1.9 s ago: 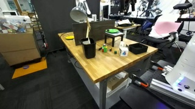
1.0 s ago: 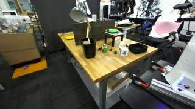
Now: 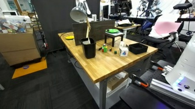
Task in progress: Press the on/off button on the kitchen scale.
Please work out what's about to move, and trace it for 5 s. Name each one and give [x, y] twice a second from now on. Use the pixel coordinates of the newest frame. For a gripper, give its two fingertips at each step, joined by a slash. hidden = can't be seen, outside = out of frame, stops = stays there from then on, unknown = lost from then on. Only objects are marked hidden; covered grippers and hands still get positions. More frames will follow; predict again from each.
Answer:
gripper: [128, 16]/[121, 18] [129, 17]/[120, 18] [126, 17]/[117, 19] [126, 18]/[117, 20] [127, 17]/[118, 19] [127, 20]/[118, 22] [127, 21]/[118, 22] [127, 20]/[118, 22] [126, 21]/[117, 22] [126, 24]/[118, 25] [126, 23]/[117, 25]

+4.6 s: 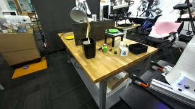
gripper: [126, 24]/[117, 25] [125, 24]/[117, 25] [124, 25]/[116, 26] [120, 28]/[117, 28] [117, 29]/[117, 29] [117, 32]/[116, 32] [117, 32]/[117, 32] [116, 34]/[116, 34] stops

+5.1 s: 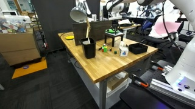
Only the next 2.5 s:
gripper: [116, 34]/[116, 34] [115, 33]/[115, 33] [113, 25]/[113, 25] [113, 22]/[113, 22] stops

